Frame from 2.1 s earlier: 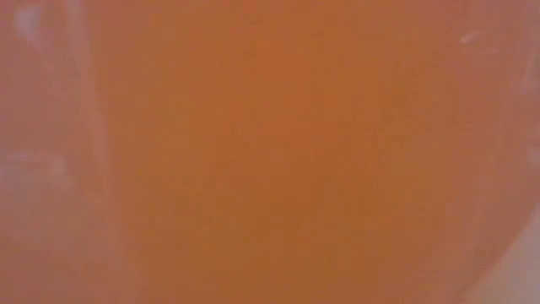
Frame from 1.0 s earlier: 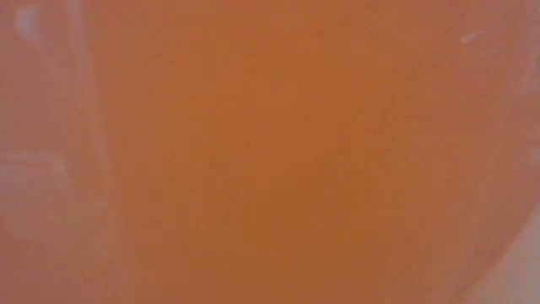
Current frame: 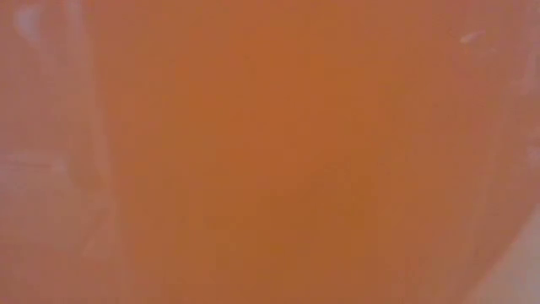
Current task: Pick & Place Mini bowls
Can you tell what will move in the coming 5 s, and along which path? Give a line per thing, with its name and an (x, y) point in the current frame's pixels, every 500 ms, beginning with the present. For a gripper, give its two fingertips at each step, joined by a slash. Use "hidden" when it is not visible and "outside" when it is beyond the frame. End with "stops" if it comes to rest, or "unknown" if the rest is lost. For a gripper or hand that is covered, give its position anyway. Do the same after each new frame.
orange mini bowl: (267, 149) (267, 149) (267, 149) (267, 149) (267, 149) (267, 149) (267, 149) (254, 147) (222, 141) (201, 104) (184, 61)

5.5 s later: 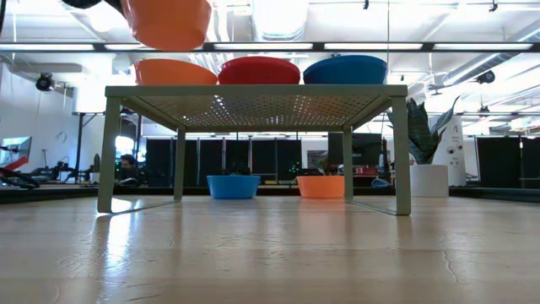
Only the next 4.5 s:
orange mini bowl: (167, 17) (169, 50) (171, 61) (170, 67) stops
black robot gripper: (137, 24)/(143, 20) (141, 53)/(148, 49) (145, 64)/(152, 61) (150, 65)/(158, 61) (157, 54)/(168, 49) (164, 43)/(173, 38) (162, 49)/(171, 42) (152, 64)/(163, 59) (197, 15)/(202, 7) outside

